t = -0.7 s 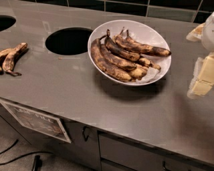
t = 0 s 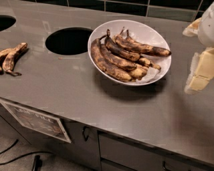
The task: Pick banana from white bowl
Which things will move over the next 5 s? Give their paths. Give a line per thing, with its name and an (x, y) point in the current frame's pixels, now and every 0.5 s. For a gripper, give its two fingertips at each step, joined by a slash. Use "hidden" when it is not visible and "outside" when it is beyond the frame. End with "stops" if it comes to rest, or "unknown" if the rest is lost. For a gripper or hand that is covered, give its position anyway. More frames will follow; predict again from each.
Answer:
robot gripper: (189, 92)/(185, 33) (177, 81)/(172, 26) (166, 71)/(158, 20) (157, 63)/(150, 16) (156, 59)/(151, 19) (155, 59)/(151, 23) (152, 59)/(147, 24) (148, 59)/(144, 26) (145, 58)/(142, 31) (146, 60)/(142, 34) (146, 61)/(143, 36)

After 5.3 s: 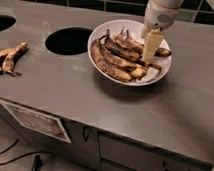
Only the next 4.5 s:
overripe brown banana: (132, 45) (132, 45) (132, 45) (132, 45) (132, 45) (132, 44) (132, 43) (136, 37) (141, 30) (144, 23)
robot gripper: (146, 61)/(143, 37) (145, 61)/(142, 38) (144, 60)/(141, 41) (144, 57)/(142, 42) (143, 54)/(142, 44) (143, 54)/(142, 43) (143, 52)/(142, 41) (147, 44)/(145, 33) (151, 35)/(149, 23) (155, 28)/(152, 15)

